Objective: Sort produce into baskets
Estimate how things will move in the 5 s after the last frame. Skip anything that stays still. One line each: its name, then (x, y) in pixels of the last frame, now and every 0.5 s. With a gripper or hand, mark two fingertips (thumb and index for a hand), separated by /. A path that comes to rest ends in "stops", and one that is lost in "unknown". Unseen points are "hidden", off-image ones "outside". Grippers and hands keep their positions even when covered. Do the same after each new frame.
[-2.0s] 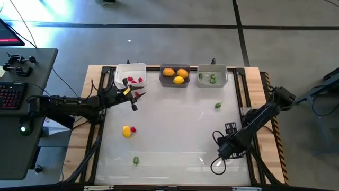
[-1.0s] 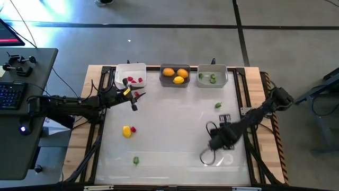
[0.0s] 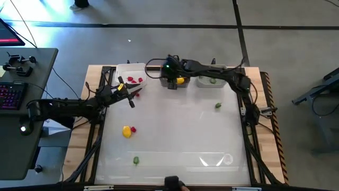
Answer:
yellow lemon: (179, 80) (180, 80) (181, 80) (184, 80) stops
hand on the right: (181, 190)/(182, 186) (182, 189)/(183, 183) (185, 188)/(186, 182) (188, 186)/(190, 180) (188, 183)/(191, 176) (188, 183)/(192, 176) (190, 184)/(195, 179) (191, 185)/(197, 180) outside outside outside
robot's left gripper: (141, 85)/(142, 88) (141, 85)/(142, 88) (141, 85)/(142, 88) (141, 85)/(142, 88) (141, 85)/(142, 88) (141, 85)/(142, 88) (141, 85)/(142, 88) (141, 86)/(142, 89) (141, 86)/(142, 89) (146, 96)/(146, 96) (143, 116)/(143, 117)
robot's right gripper: (168, 78)/(168, 73) (168, 80)/(169, 75) (171, 81)/(172, 77) (176, 80)/(177, 76) (178, 80)/(179, 75) (178, 82)/(178, 74) (179, 81)/(181, 74) (182, 79)/(184, 73) (185, 79)/(186, 78) (187, 90)/(187, 90) (186, 93)/(186, 93)

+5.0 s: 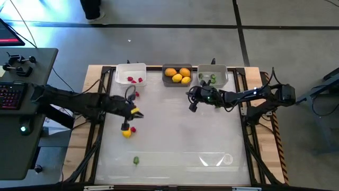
red strawberry: (133, 129) hidden hidden hidden hidden hidden (135, 71) hidden hidden hidden hidden
robot's left gripper: (143, 116)/(143, 117) (138, 126)/(136, 130) (135, 128)/(132, 133) (134, 126)/(132, 130) (139, 120)/(139, 121) (139, 86)/(140, 87) (133, 75)/(134, 76) (134, 74)/(137, 78) (142, 71)/(145, 76) (148, 81)/(150, 86) (149, 83)/(151, 89)
robot's right gripper: (186, 93)/(186, 93) (186, 93)/(186, 93) (187, 94)/(187, 94) (187, 94)/(187, 94) (187, 94)/(187, 94) (187, 94)/(187, 94) (187, 94)/(187, 94) (187, 94)/(187, 94) (187, 99)/(187, 99) (200, 107)/(200, 106) (213, 109)/(219, 104)

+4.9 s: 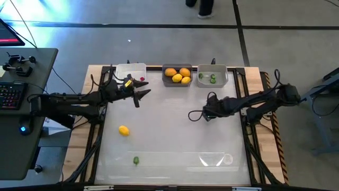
robot's left gripper: (149, 83)/(151, 89) (149, 83)/(151, 89) (149, 84)/(151, 90) (148, 84)/(150, 90) (148, 84)/(149, 90) (148, 85)/(150, 91) (148, 87)/(150, 94) (145, 104)/(145, 109) (131, 124)/(131, 124) (126, 128)/(125, 136) (124, 124)/(122, 134)
robot's right gripper: (210, 109)/(216, 105) (215, 106)/(222, 103) (215, 107)/(220, 103) (215, 107)/(219, 104) (209, 95)/(212, 93) (208, 79)/(211, 77) (204, 76)/(211, 72) (202, 75)/(203, 75) (193, 84)/(193, 84) (192, 87)/(192, 87) (193, 88)/(193, 88)

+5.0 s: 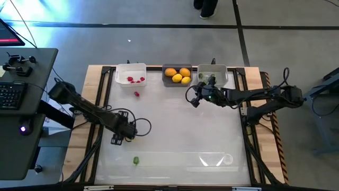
robot's left gripper: (124, 124)/(122, 134) (126, 127)/(125, 133) (143, 107)/(142, 113) (161, 79)/(160, 84) (169, 74)/(166, 78) (168, 75)/(165, 79) (169, 73)/(166, 79) (168, 71)/(165, 77) (170, 76)/(170, 76) (159, 90)/(159, 90) (143, 97)/(143, 97)
robot's right gripper: (193, 88)/(193, 88) (193, 88)/(193, 88) (194, 86)/(194, 86) (194, 79)/(194, 79) (195, 80)/(195, 80) (195, 80)/(195, 80) (195, 80)/(195, 80) (195, 80)/(195, 80) (193, 81)/(193, 81) stops

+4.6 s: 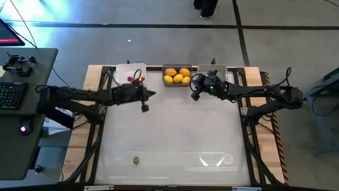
robot's left gripper: (156, 92)/(156, 92) (140, 97)/(140, 97) (134, 95)/(139, 98) (135, 93)/(140, 97) (138, 94)/(138, 94) (138, 93)/(138, 94) (140, 92)/(141, 98) (139, 92)/(140, 97) (141, 90)/(141, 90) (130, 75)/(131, 75) (131, 72)/(134, 76)

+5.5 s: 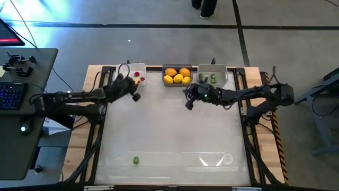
robot's left gripper: (137, 82)/(138, 83) (142, 90)/(142, 91) (142, 88)/(142, 88) (143, 89)/(143, 89) (143, 89)/(143, 89) (142, 89)/(142, 89) (139, 83)/(140, 83) (139, 81)/(139, 81) (138, 79)/(139, 79) (142, 84)/(142, 84) (143, 87)/(143, 87)
robot's right gripper: (183, 91)/(183, 91) (169, 115)/(169, 115) (155, 144)/(155, 144) (140, 163)/(140, 155) (135, 165)/(135, 157) (142, 149)/(142, 145) (171, 94)/(172, 90) (202, 76)/(205, 75) (205, 76)/(210, 74) (201, 73)/(204, 70) (190, 85)/(190, 85)

